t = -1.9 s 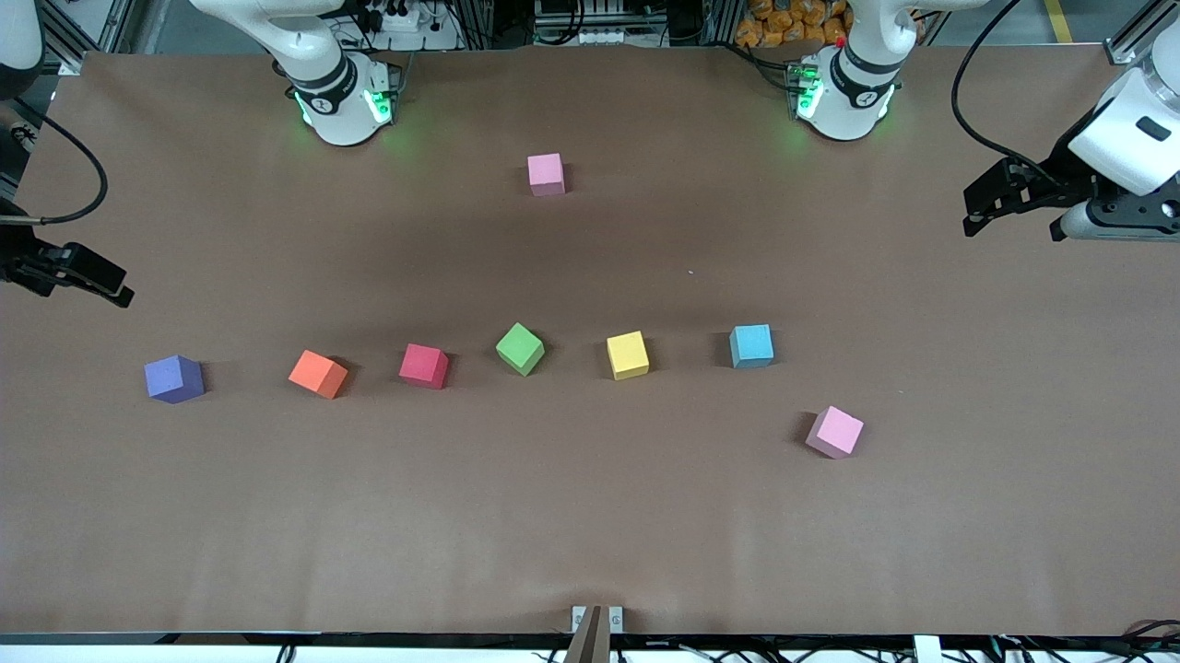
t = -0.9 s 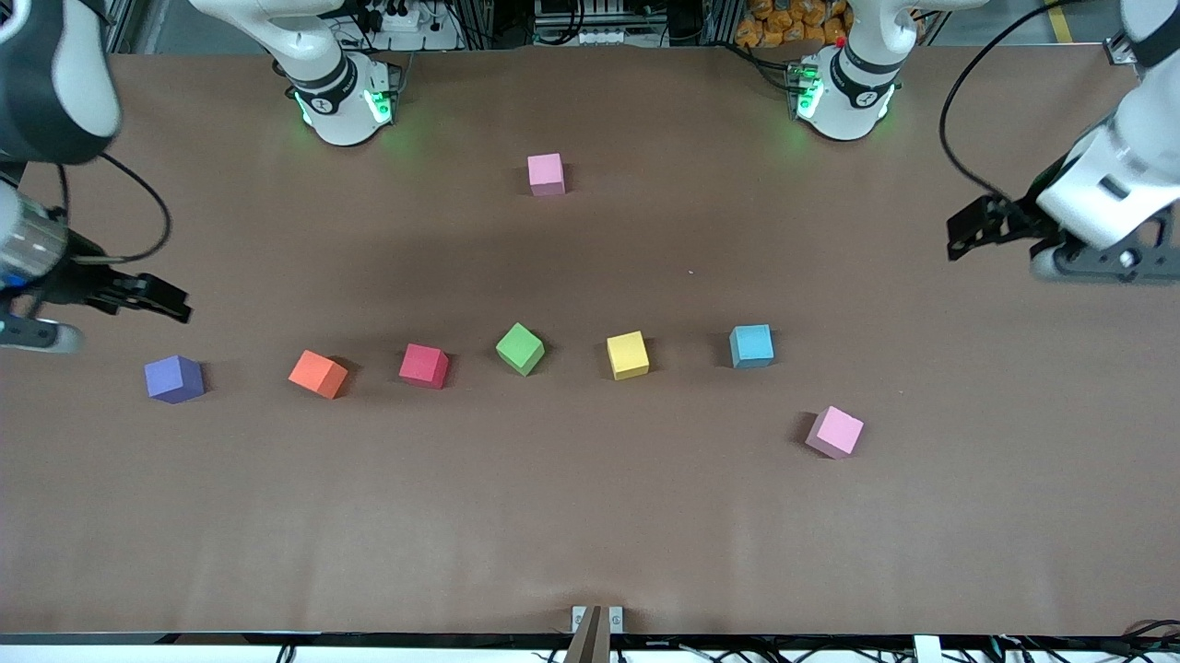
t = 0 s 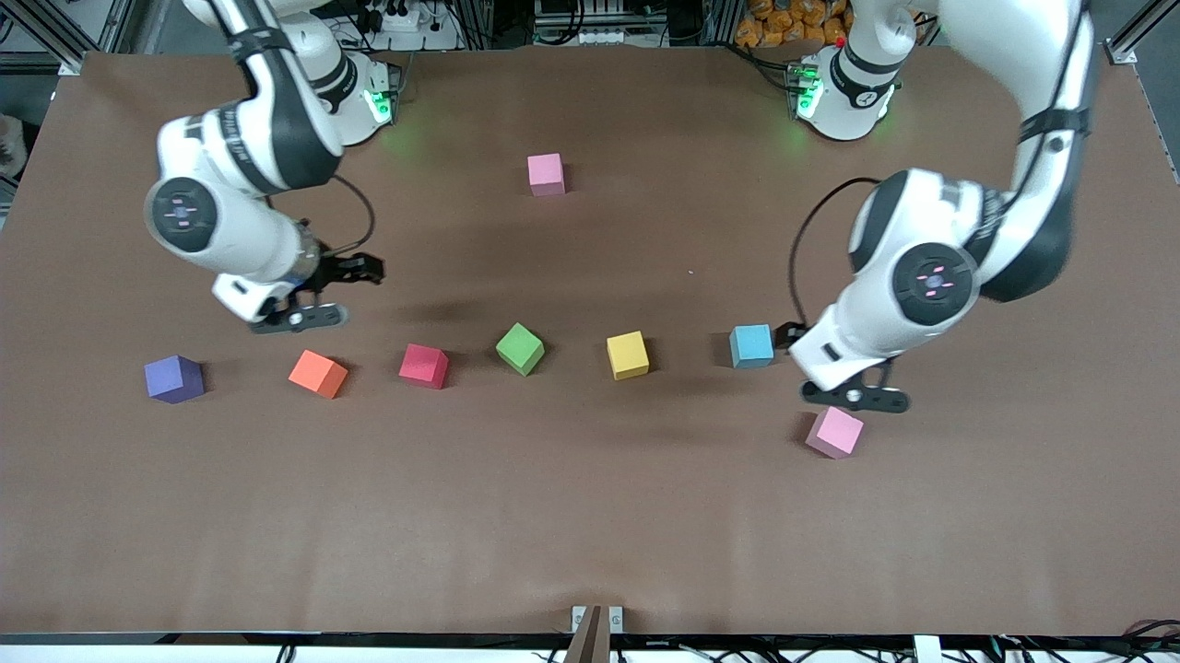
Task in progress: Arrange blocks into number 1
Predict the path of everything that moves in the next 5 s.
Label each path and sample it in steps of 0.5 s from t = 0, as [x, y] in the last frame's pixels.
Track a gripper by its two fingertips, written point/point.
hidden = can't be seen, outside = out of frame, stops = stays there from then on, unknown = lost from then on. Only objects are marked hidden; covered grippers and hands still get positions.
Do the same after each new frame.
pink block: [546, 173] [546, 173] [546, 173] [546, 173] [546, 173] [546, 173] [548, 175] [562, 182] [573, 188] stops
robot's left gripper: [794, 349]/[855, 356] [753, 354]/[808, 357] [749, 366]/[802, 363] [735, 360]/[785, 354] [722, 347]/[770, 339] [723, 346]/[771, 339] [728, 349]/[768, 344] [733, 354]/[763, 350] [733, 356]/[763, 353] [707, 343]/[737, 343] [665, 314]/[694, 314]
robot's right gripper: [319, 287]/[373, 280] [359, 263]/[409, 254] [426, 223]/[472, 209] [492, 200]/[536, 189] [513, 188]/[556, 177] [523, 177]/[565, 167] [529, 174]/[565, 166] [544, 175]/[572, 171] [562, 187]/[591, 183] [555, 196]/[599, 190] [485, 241]/[532, 244]

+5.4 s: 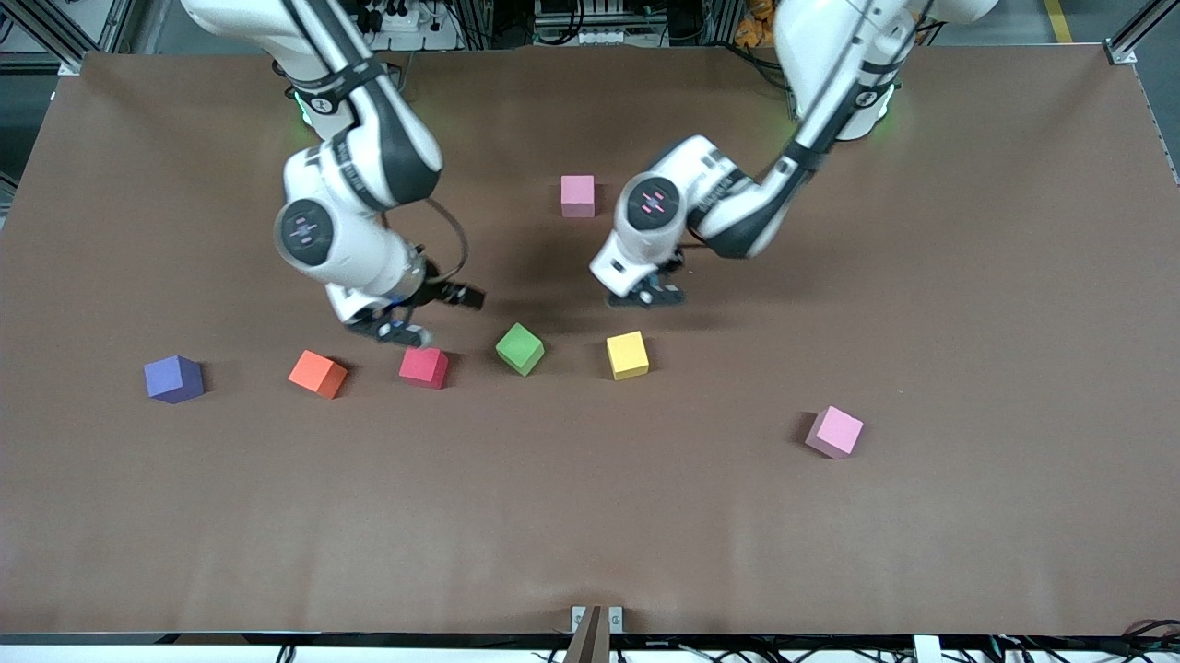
red block: [424, 365] [424, 365] [424, 365] [424, 365] [424, 365] [423, 365] [422, 367] [422, 368] [441, 355] [460, 340] [483, 316]
robot's left gripper: [621, 272]/[650, 271] [587, 236]/[615, 235] [578, 239]/[605, 238] [573, 233]/[600, 233] [567, 235]/[593, 235] [563, 229]/[590, 229] [562, 228]/[588, 227] [560, 233]/[595, 232] [557, 257]/[603, 253] [584, 314]/[632, 304] [602, 358]/[649, 347]
robot's right gripper: [430, 294]/[476, 305] [390, 353]/[437, 367] [380, 374]/[428, 386] [380, 371]/[427, 380] [385, 369]/[432, 378] [397, 365]/[442, 373] [408, 363]/[438, 367] [407, 364]/[437, 369] [403, 364]/[434, 369] [420, 346]/[451, 348] [458, 304]/[489, 305]

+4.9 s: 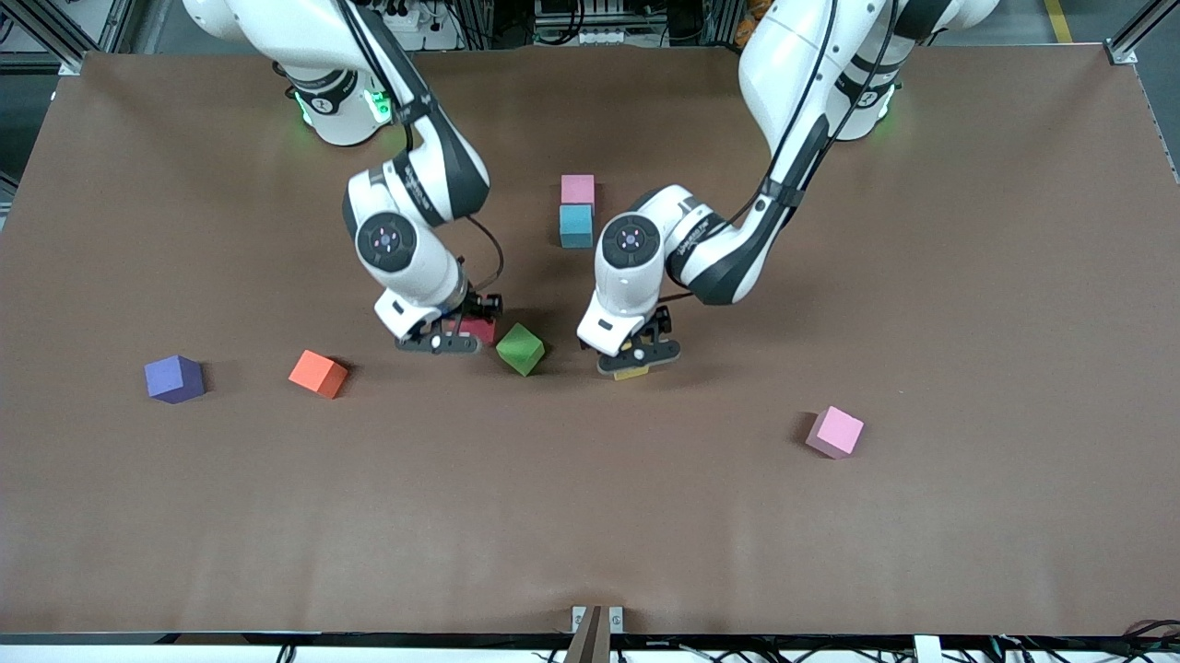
red block: [474, 330] [510, 276] [547, 260] [569, 256] [584, 254] [584, 254] [583, 250] hidden hidden hidden [584, 243]
yellow block: [627, 355] hidden [627, 355] [627, 355] [627, 355] [627, 355] [622, 347] [604, 324] [586, 302] [578, 288] [578, 280]
robot's left gripper: [599, 351]/[647, 340] [607, 365]/[655, 355] [612, 363]/[658, 355] [619, 363]/[649, 357] [615, 365]/[645, 360] [612, 365]/[643, 359] [602, 357]/[633, 351] [568, 320]/[598, 316] [565, 304]/[595, 303] [560, 295]/[590, 294] [562, 284]/[592, 284]
robot's right gripper: [458, 316]/[489, 317] [495, 266]/[526, 268] [535, 260]/[565, 262] [558, 257]/[588, 257] [566, 245]/[597, 245] [562, 245]/[598, 244] [528, 247]/[578, 249] [421, 268]/[474, 273] [343, 303]/[390, 322] [376, 345]/[414, 377] [422, 358]/[453, 395]

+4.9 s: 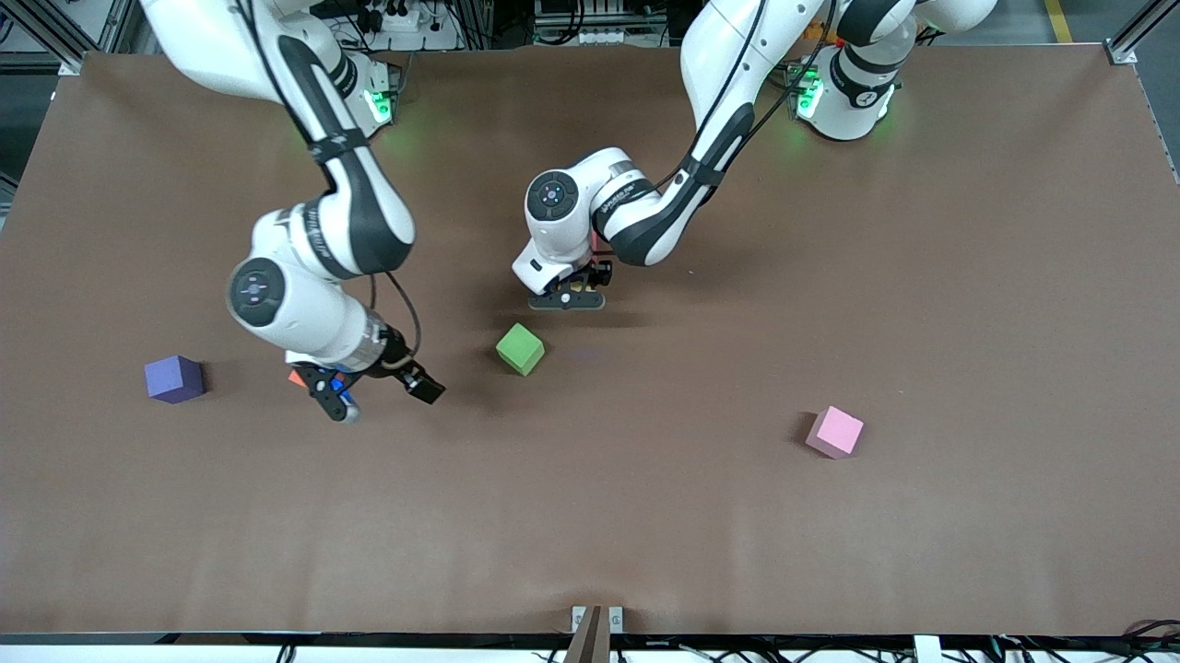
green block: [520, 348] [520, 348] [520, 348] [520, 348] [520, 348] [527, 347] [548, 342] [566, 329] [578, 312] stops
robot's left gripper: [560, 287]/[590, 287] [562, 283]/[603, 283] [569, 309]/[618, 304] [620, 358]/[670, 346] [671, 390]/[721, 374] [700, 405]/[751, 388] [728, 406]/[782, 396] [804, 416]/[864, 408] [860, 386]/[925, 381] [896, 320]/[962, 316] [921, 294]/[992, 292]
robot's right gripper: [408, 356]/[440, 391] [455, 360]/[485, 395] [469, 356]/[501, 390] [493, 347]/[527, 377] [498, 340]/[534, 368] [508, 344]/[532, 360] [528, 343]/[555, 349] [551, 329]/[579, 331] [570, 310]/[597, 309] [568, 307]/[600, 306] [519, 322]/[569, 314]

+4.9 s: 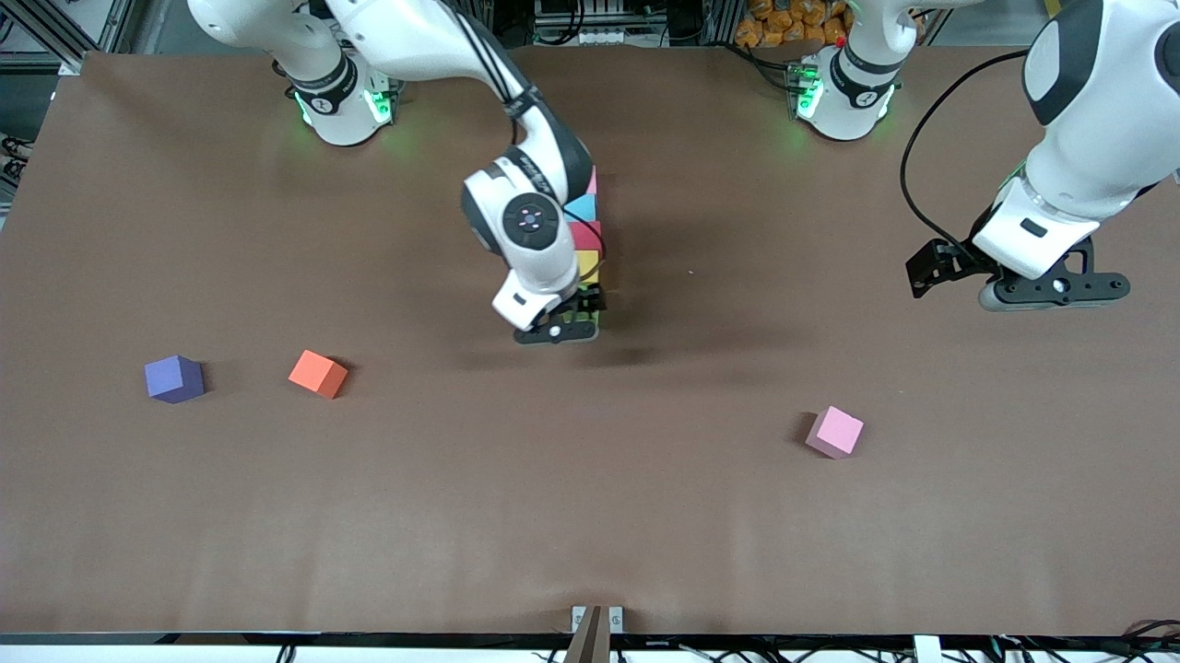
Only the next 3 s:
robot's left gripper: [918, 294]/[988, 291] [936, 279]/[1013, 281] [958, 237]/[1041, 243] [960, 234]/[1045, 240] [963, 228]/[1048, 233] stops
robot's right gripper: [537, 319]/[586, 314] [449, 321]/[504, 309] [311, 318]/[380, 309] [140, 294]/[217, 298] [76, 262]/[149, 274] [60, 259]/[131, 268] [59, 257]/[130, 266]

